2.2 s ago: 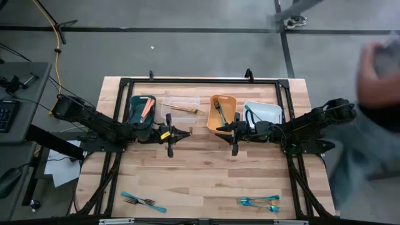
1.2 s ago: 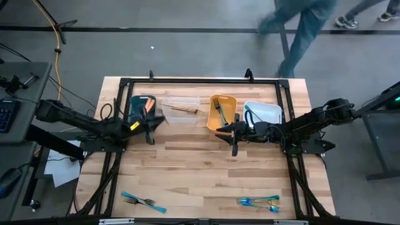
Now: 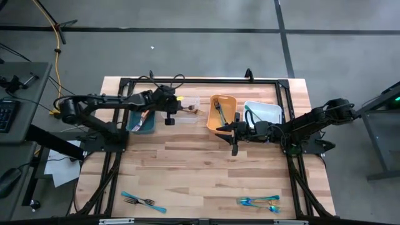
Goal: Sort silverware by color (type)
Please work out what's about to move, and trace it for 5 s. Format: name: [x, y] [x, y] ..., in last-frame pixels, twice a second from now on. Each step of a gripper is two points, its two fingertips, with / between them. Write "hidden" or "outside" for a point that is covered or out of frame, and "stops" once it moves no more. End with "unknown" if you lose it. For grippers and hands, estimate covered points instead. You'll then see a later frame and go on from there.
robot's left gripper: [181, 108]/[181, 108] [178, 107]/[178, 110] [184, 112]/[184, 119] [179, 124]/[180, 132] stops
robot's right gripper: [215, 134]/[216, 130] [215, 134]/[216, 130] [215, 134]/[216, 130] [215, 134]/[216, 130] [215, 133]/[216, 129] [215, 133]/[216, 129] [215, 133]/[216, 129] [215, 133]/[216, 129] [215, 133]/[216, 129] [221, 145]/[222, 141] [245, 144]/[248, 141]

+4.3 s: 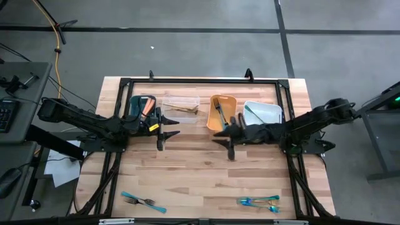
iridescent blue fork: hidden hidden [252, 139] [251, 142] [251, 145] [250, 148] [251, 150] stops
robot's right gripper: [212, 140]/[213, 136] [237, 143]/[240, 140] [249, 139]/[252, 137] [250, 134]/[254, 133] [250, 135]/[253, 134] [247, 143]/[251, 142] [245, 154]/[247, 150] [251, 152]/[253, 149] stops

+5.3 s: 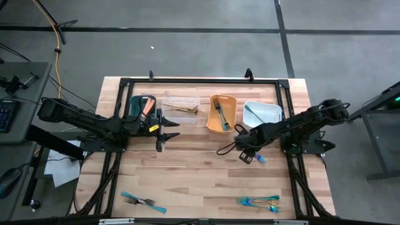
iridescent blue fork: [252, 151] [252, 151] [250, 153] [244, 156] [227, 153] [204, 143] [203, 133] [203, 130] [203, 132] [204, 128] [230, 108]
robot's right gripper: [248, 152]/[251, 147] [249, 153]/[252, 149] [250, 154]/[252, 151] [251, 153]/[252, 153] [226, 162]/[227, 162] [202, 142]/[202, 142] [205, 132]/[205, 132] [202, 133]/[202, 133] [202, 134]/[202, 134] [202, 134]/[202, 134] [229, 103]/[230, 103]

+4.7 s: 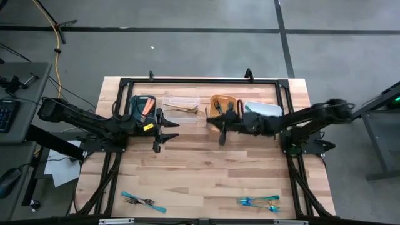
iridescent blue fork: [207, 117] [245, 102] [256, 112] [262, 119] stops
robot's right gripper: [207, 120]/[207, 120] [245, 102]/[246, 102] [266, 114]/[267, 114] [265, 119]/[266, 118] [261, 121]/[265, 117] [221, 132]/[222, 127] [208, 133]/[209, 128] stops

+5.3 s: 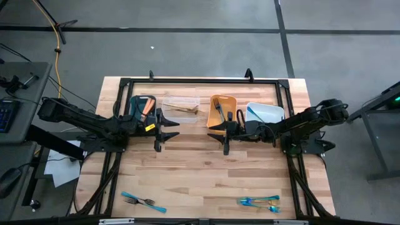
black fork with teal handle: [138, 198] [138, 198] [138, 198] [138, 198] hidden hidden hidden hidden hidden [174, 157] [186, 136]
robot's left gripper: [179, 125]/[179, 133] [178, 160]/[175, 167] [152, 190]/[150, 198] [141, 191]/[140, 199] [143, 192]/[141, 201] [143, 191]/[141, 199] [145, 186]/[143, 194] [143, 190]/[143, 194] [145, 185]/[145, 185] [172, 159]/[172, 159] [189, 136]/[189, 136]

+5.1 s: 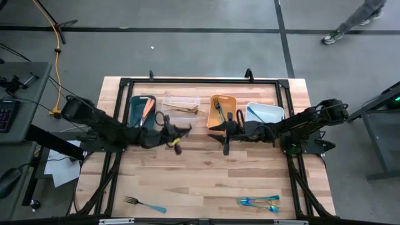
black fork with teal handle: [189, 130] [201, 123] [204, 124] [206, 124] [213, 123] [220, 123] stops
robot's left gripper: [190, 130]/[190, 130] [201, 125]/[201, 125] [202, 125]/[202, 125] [204, 127]/[204, 127] [198, 125]/[200, 129] [182, 122]/[184, 128] [177, 121]/[179, 127] stops
robot's right gripper: [208, 134]/[209, 129] [204, 126]/[206, 121] [203, 122]/[206, 118] [204, 121]/[204, 121] [210, 119]/[210, 119] [221, 120]/[221, 120] [221, 120]/[221, 120] [219, 120]/[219, 120] stops

